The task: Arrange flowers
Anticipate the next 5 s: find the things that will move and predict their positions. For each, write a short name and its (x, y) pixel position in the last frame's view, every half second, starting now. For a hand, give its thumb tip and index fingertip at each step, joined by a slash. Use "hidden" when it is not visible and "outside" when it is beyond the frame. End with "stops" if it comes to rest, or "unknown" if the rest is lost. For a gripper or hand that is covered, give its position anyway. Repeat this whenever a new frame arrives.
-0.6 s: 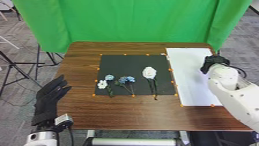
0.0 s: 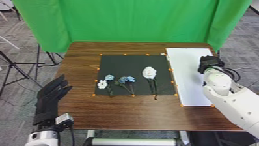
left hand: (72, 87)/(64, 75) (72, 87)/(64, 76) (72, 88)/(64, 76) (71, 88)/(63, 76) (70, 88)/(63, 76) (70, 88)/(62, 77) (70, 89)/(62, 78) (67, 85)/(59, 74) (62, 77)/(54, 67) (59, 80)/(50, 68) (54, 82)/(44, 69)
right hand: (200, 72)/(199, 69) (192, 71)/(190, 68) (183, 71)/(181, 69) (170, 80)/(169, 76) (162, 85)/(160, 81) (159, 88)/(158, 82) (161, 86)/(161, 80) (171, 78)/(169, 70) (183, 67)/(179, 56) (190, 66)/(194, 52) (197, 70)/(201, 56)

